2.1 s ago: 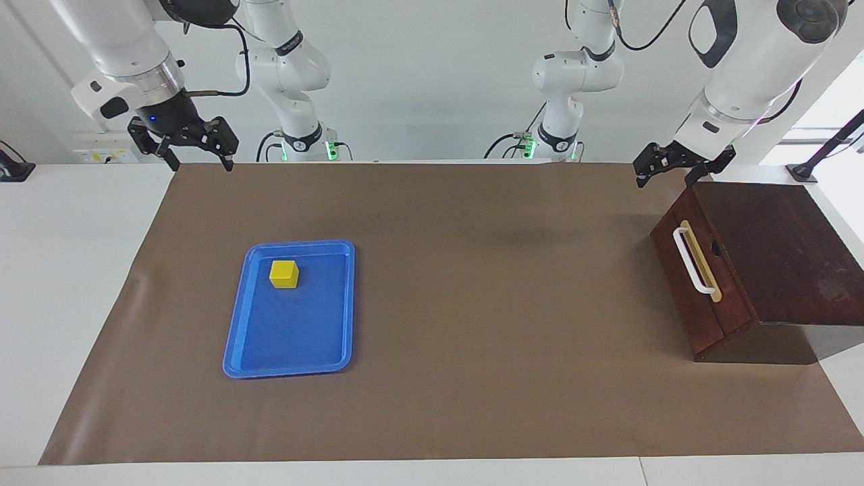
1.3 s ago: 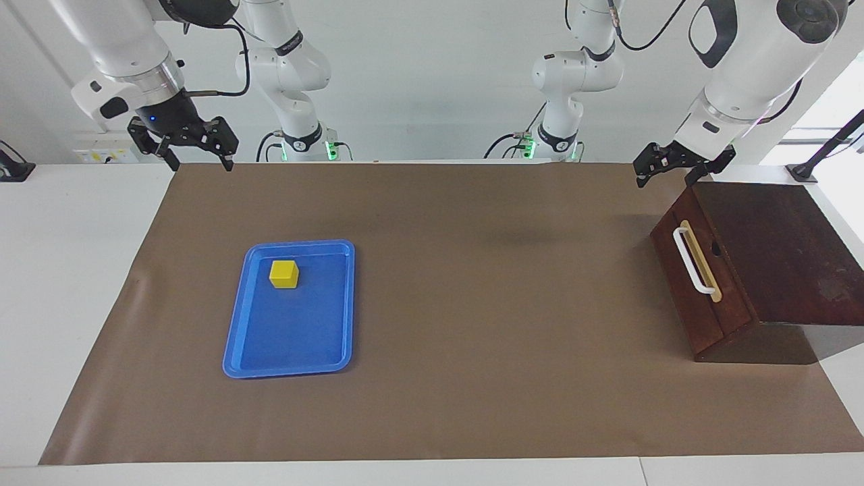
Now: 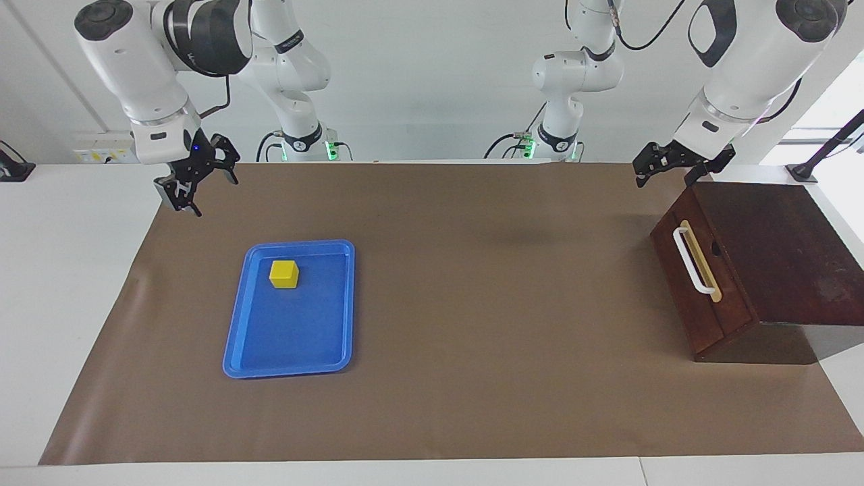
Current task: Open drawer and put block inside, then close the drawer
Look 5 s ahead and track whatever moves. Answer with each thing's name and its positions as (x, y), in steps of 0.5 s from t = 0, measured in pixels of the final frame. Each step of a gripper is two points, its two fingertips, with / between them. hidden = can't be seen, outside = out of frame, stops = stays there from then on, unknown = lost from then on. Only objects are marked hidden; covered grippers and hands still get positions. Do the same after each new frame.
wooden drawer with white handle: (751, 267) (751, 267) (751, 267) (751, 267) (751, 267) (751, 267) (749, 267) (704, 267) (678, 267) stops
robot's left gripper: (642, 183)/(687, 182) (647, 186)/(693, 184) (641, 218)/(691, 215) (630, 258)/(678, 257) (642, 264)/(689, 263) (658, 269)/(703, 263) (652, 276)/(695, 268) (601, 283)/(641, 273) (573, 282)/(611, 272) (578, 277)/(617, 266) (577, 270)/(607, 248)
robot's right gripper: (198, 213)/(232, 184) (233, 240)/(254, 208) (247, 270)/(263, 238) (260, 275)/(274, 245) (269, 274)/(280, 244) (267, 283)/(277, 253) (280, 286)/(285, 256) (276, 287)/(280, 258) (276, 287)/(280, 259) (277, 283)/(280, 266) (279, 284)/(281, 267)

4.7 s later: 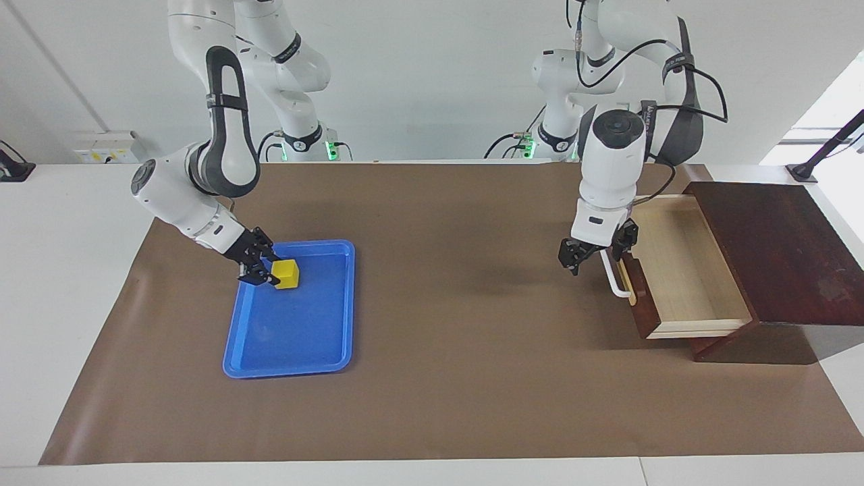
yellow block: (285, 274) (288, 270) (322, 256) (377, 235) (427, 220) (436, 221) (436, 222) (434, 224) (434, 225) (435, 224) (453, 230)
robot's left gripper: (577, 273)/(615, 259) (573, 271)/(594, 242) (561, 277)/(558, 240) (546, 275)/(533, 238) (520, 274)/(507, 237) (490, 262)/(481, 226) (463, 250)/(458, 215) (453, 242)/(450, 207) (442, 241)/(440, 210) (443, 240)/(442, 220) (452, 244)/(449, 224)
robot's right gripper: (278, 283)/(280, 266) (281, 281)/(283, 263) (305, 265)/(307, 245) (378, 241)/(380, 220) (425, 225)/(426, 206) (432, 228)/(431, 209) (429, 230)/(428, 212) (428, 233)/(426, 214) (428, 233)/(427, 214) (430, 232)/(428, 213) (432, 233)/(430, 201)

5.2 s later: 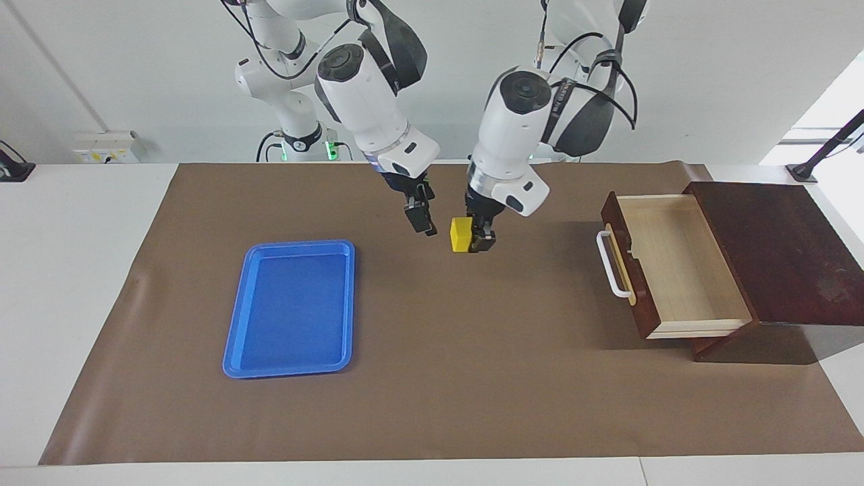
yellow block: (464, 235) (609, 236) (675, 248) (671, 254) (665, 259) (662, 262) (668, 262) hidden hidden hidden hidden
wooden drawer with white handle: (676, 267) (676, 267) (676, 267) (676, 267) (676, 267) (676, 267) (680, 267) (712, 267) (748, 267) stops
robot's left gripper: (475, 251)/(471, 230) (623, 254)/(612, 232) (688, 263)/(677, 242) (681, 274)/(671, 254) (682, 275)/(667, 245) (637, 276)/(621, 239) (631, 288)/(616, 252) (671, 286)/(653, 251) (720, 282)/(700, 248) (730, 272)/(716, 236) (703, 234)/(720, 205)
robot's right gripper: (433, 233)/(430, 201) (422, 238)/(424, 204) (340, 259)/(364, 225) (286, 255)/(324, 227) (233, 233)/(279, 218) (195, 188)/(242, 185) (178, 174)/(226, 174) (168, 171)/(218, 172) (171, 168)/(221, 168) stops

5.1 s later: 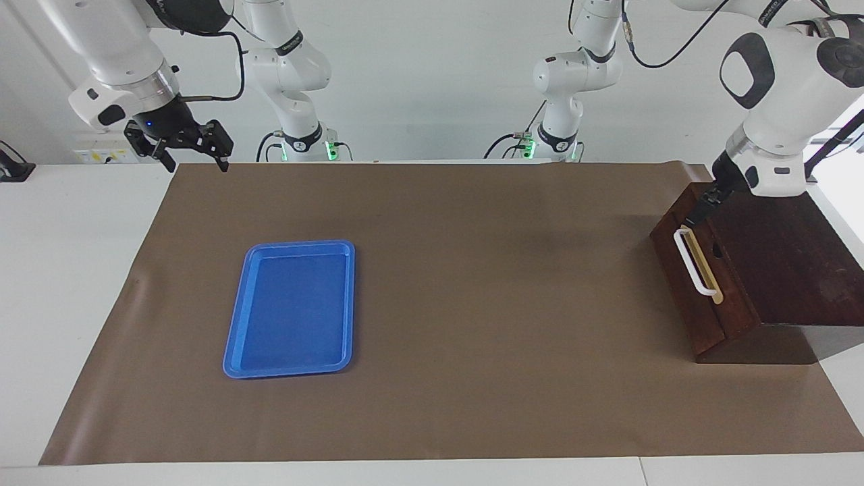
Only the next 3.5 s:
robot's left gripper: (689, 222)/(713, 197) (642, 204)/(680, 190) (642, 188)/(683, 179) (651, 186)/(692, 178) (662, 185)/(704, 178) (659, 184)/(701, 178) (648, 186)/(690, 183) (651, 190)/(694, 186)

